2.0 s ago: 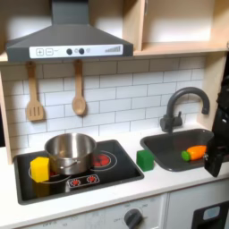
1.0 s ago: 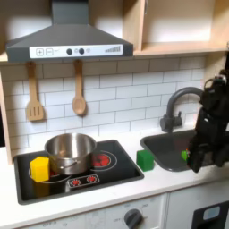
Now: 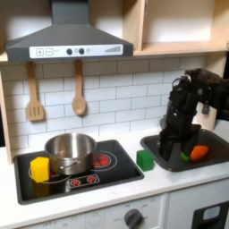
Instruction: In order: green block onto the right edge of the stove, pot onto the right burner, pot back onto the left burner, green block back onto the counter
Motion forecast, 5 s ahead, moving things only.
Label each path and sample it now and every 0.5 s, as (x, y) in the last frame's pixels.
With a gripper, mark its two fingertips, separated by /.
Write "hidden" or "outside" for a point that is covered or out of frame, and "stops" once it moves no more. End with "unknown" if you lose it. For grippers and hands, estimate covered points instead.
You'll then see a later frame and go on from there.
gripper: (165, 157)/(182, 152) (154, 151)/(170, 146) (153, 150)/(168, 146) (152, 150)/(168, 145) (148, 151)/(164, 147) (146, 154)/(162, 149) (144, 159)/(160, 154) (142, 156)/(156, 152) (142, 156)/(156, 151) (134, 158)/(148, 154) (132, 158)/(146, 154)

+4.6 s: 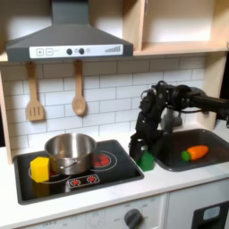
green block: (145, 161) (145, 161) (145, 161) (145, 161) (145, 161) (145, 161) (143, 161) (140, 159) (134, 155) (130, 159) (127, 163)
gripper: (133, 158)/(147, 153) (132, 158)/(146, 154) (137, 163)/(151, 158) (138, 163)/(152, 158) (134, 165)/(148, 159) (135, 165)/(146, 160) (137, 165)/(145, 162) (136, 164)/(144, 161) (130, 156)/(138, 154) (121, 160)/(128, 157) (120, 168)/(127, 166)

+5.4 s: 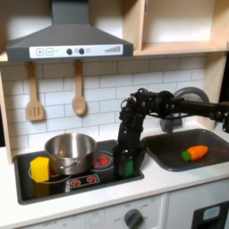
steel pot: (70, 154) (70, 154) (70, 154) (70, 154) (70, 154) (70, 154) (70, 154) (70, 154) (71, 154) (72, 155) (80, 155)
gripper: (118, 171)/(131, 167) (115, 163)/(129, 158) (110, 147)/(125, 142) (97, 143)/(112, 139) (86, 141)/(101, 136) (79, 140)/(94, 135) (73, 143)/(88, 138) (70, 149)/(84, 143) (70, 156)/(84, 150) (69, 159)/(84, 153) (80, 160)/(96, 155)

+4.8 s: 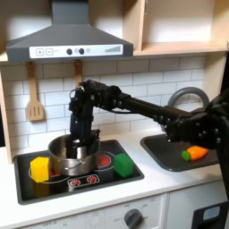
green block: (124, 165) (129, 166) (135, 167) (138, 168) stops
steel pot: (74, 155) (89, 155) (103, 155) (108, 155) stops
gripper: (73, 161)/(88, 155) (90, 160)/(106, 155) (100, 158)/(117, 154) (104, 156)/(121, 152) (103, 150)/(119, 147) (102, 145)/(119, 142) (103, 141)/(120, 137) (118, 133)/(135, 130) (136, 140)/(153, 137) (142, 148)/(160, 145) (143, 149)/(161, 147)

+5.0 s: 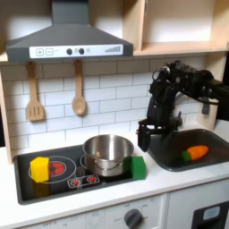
gripper: (143, 149)/(161, 147) (143, 149)/(161, 147) (143, 149)/(161, 147) (145, 151)/(163, 149) (155, 156)/(173, 153) (166, 165)/(183, 160) (172, 173)/(190, 167) (174, 173)/(193, 168) (174, 173)/(193, 168) (173, 175)/(191, 170) (163, 178)/(182, 174)

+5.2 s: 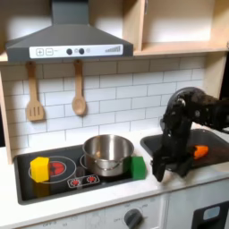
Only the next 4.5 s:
gripper: (158, 177)/(177, 173) (147, 156)/(156, 154) (137, 140)/(138, 140) (123, 125)/(123, 125) (120, 110)/(120, 110) (116, 97)/(116, 97) (107, 85)/(107, 85) (99, 79)/(99, 79) (95, 71)/(95, 71) (94, 72)/(94, 72)

